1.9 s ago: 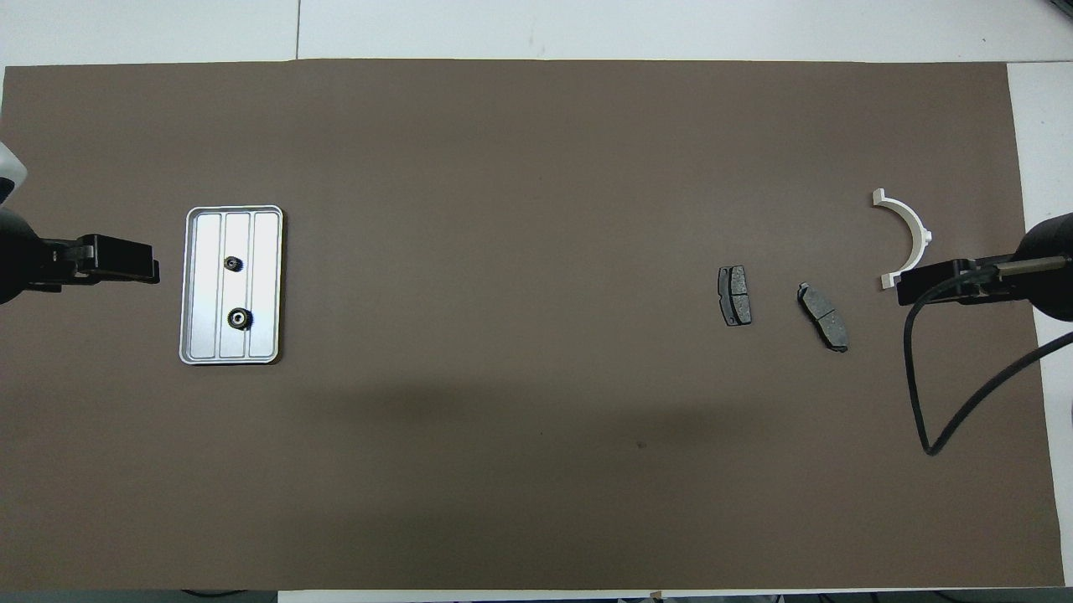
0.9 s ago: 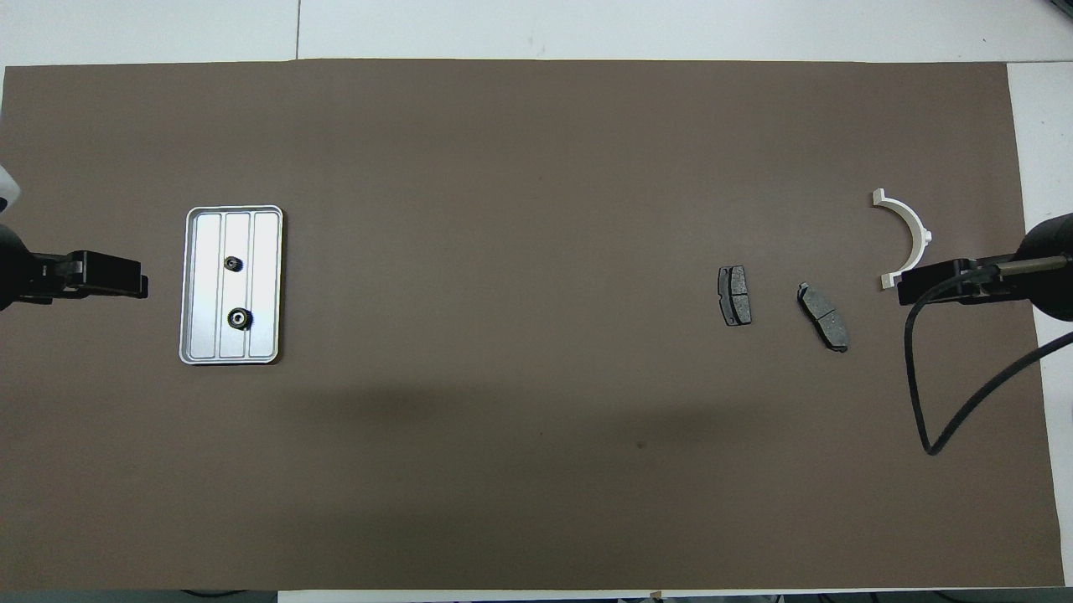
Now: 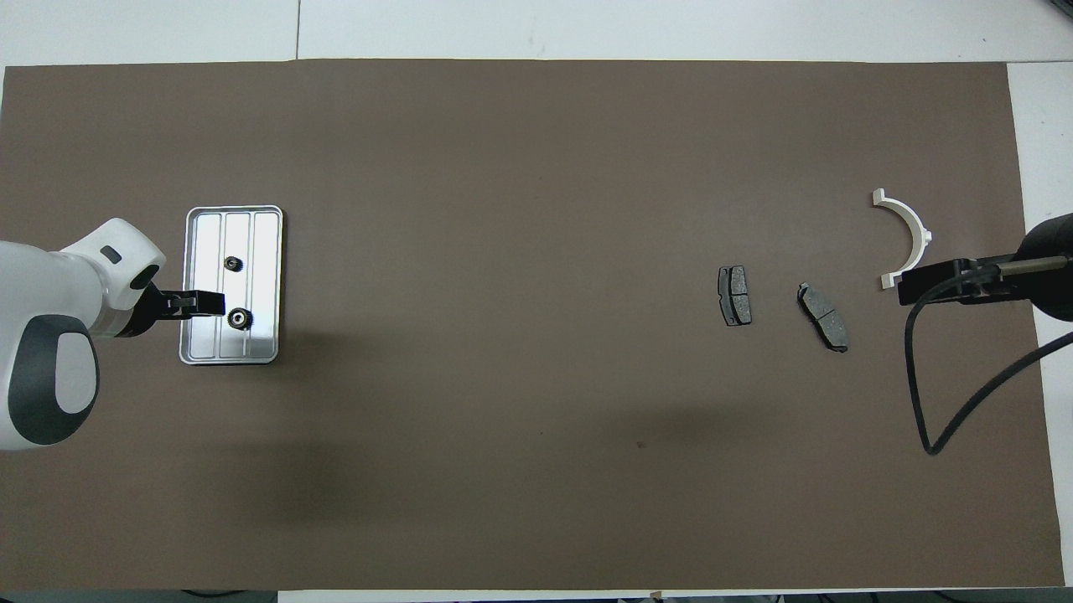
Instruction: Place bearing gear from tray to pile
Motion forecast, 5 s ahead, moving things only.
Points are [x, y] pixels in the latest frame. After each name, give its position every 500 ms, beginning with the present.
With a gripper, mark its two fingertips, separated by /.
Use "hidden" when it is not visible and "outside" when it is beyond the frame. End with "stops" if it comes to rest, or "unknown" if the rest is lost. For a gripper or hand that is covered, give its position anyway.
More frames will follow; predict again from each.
robot's left gripper: [215, 305]/[156, 310] [234, 319]/[178, 323] [252, 319]/[198, 323] [261, 317]/[208, 322] [253, 318]/[222, 320] [236, 299]/[214, 301] [370, 266]/[346, 272] [483, 296]/[462, 302] [485, 285]/[464, 292] [490, 293]/[470, 299] [499, 282]/[446, 299]
robot's right gripper: [1001, 289]/[906, 293] [1001, 289]/[907, 293] [1008, 289]/[912, 292] [1008, 289]/[912, 292] [1000, 283]/[906, 287] [946, 277]/[863, 275] [890, 263]/[815, 262] [887, 258]/[812, 257] [885, 261]/[811, 260] [875, 262]/[801, 262] [874, 263]/[800, 262]

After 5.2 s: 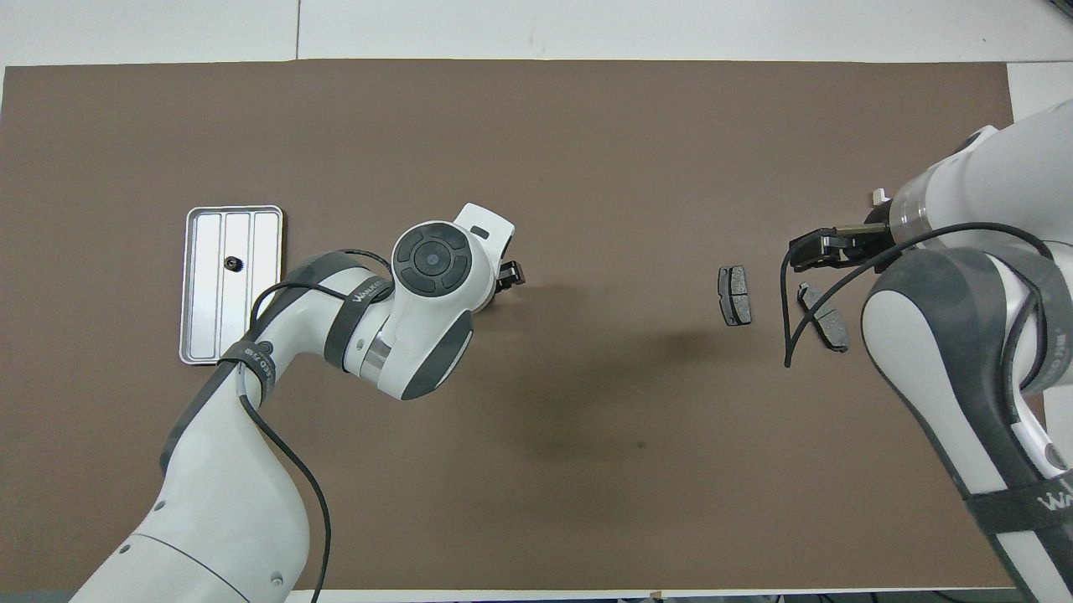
robot's left gripper: [483, 270]/[427, 287] [258, 223]/[192, 231] [234, 245]/[174, 250] [230, 253]/[176, 258] [245, 264]/[192, 269] [244, 264]/[203, 268] [235, 256]/[221, 258] [205, 207]/[188, 209] [305, 205]/[288, 209] [478, 260]/[463, 265] [492, 276]/[478, 281]
robot's right gripper: [856, 266]/[782, 265] [712, 291]/[643, 278] [599, 319]/[538, 297] [532, 318]/[476, 295] [519, 307]/[467, 284] [505, 301]/[458, 280] [496, 294]/[471, 283] [496, 292]/[477, 283] [634, 213]/[611, 209] [756, 179]/[733, 182] [793, 188]/[773, 192]

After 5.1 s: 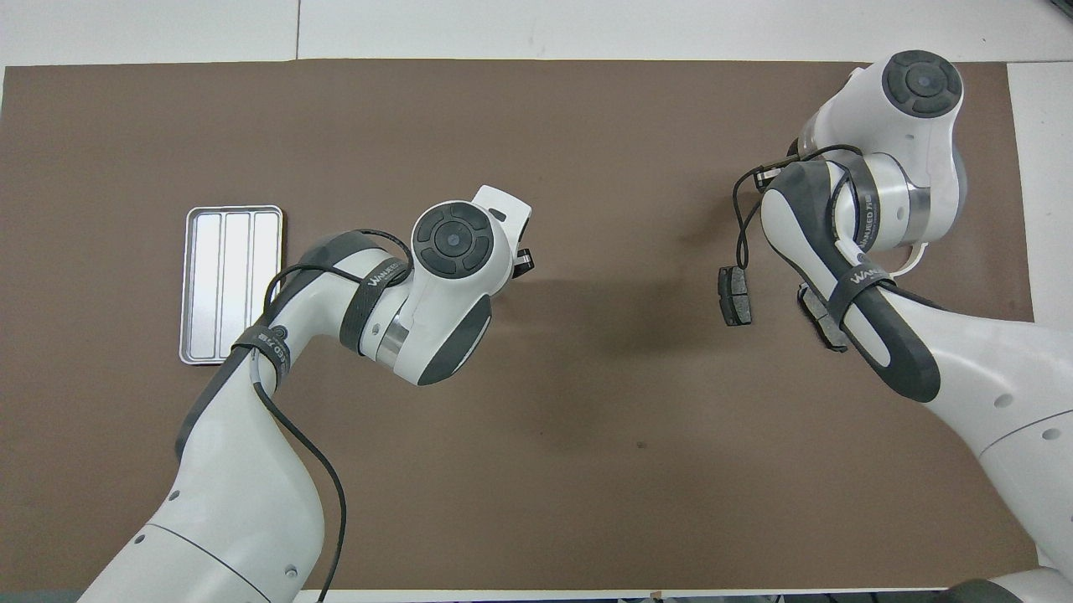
robot's left gripper: [491, 276]/[478, 281] [494, 280]/[479, 285] [503, 270]/[455, 287] [358, 202]/[290, 224] [80, 207]/outside [87, 218]/outside [80, 216]/outside [78, 231]/outside [78, 263]/outside [100, 277]/[3, 288] [106, 293]/[8, 304]
robot's right gripper: [795, 191]/[774, 195] [796, 192]/[771, 198] [807, 186]/[749, 200] [666, 233]/[602, 221] [550, 292]/[494, 266] [518, 302]/[468, 273] [515, 310]/[467, 282] [511, 299]/[479, 280] [502, 286]/[487, 277] [513, 283]/[497, 274] [635, 220]/[616, 215]

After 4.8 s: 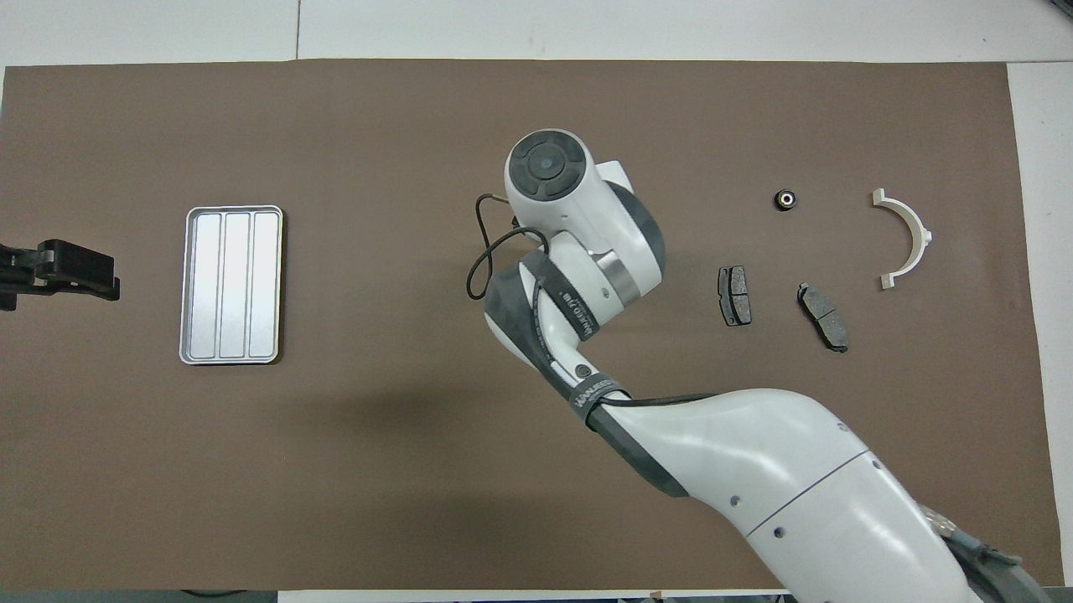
robot's left gripper: [106, 286]/[9, 297] [105, 295]/[8, 305] [108, 297]/[11, 307] [128, 297]/[31, 305] [136, 290]/[39, 296] [138, 287]/[42, 292] stops
robot's right gripper: [572, 253]/[555, 246] [707, 195]/[687, 194] [745, 205]/[726, 206] [750, 209]/[726, 210] [791, 205]/[728, 209] [812, 202]/[746, 205] [835, 200]/[768, 200] [860, 206]/[788, 203] [982, 306]/[884, 301] [987, 344]/[887, 338] [984, 330]/[885, 324]

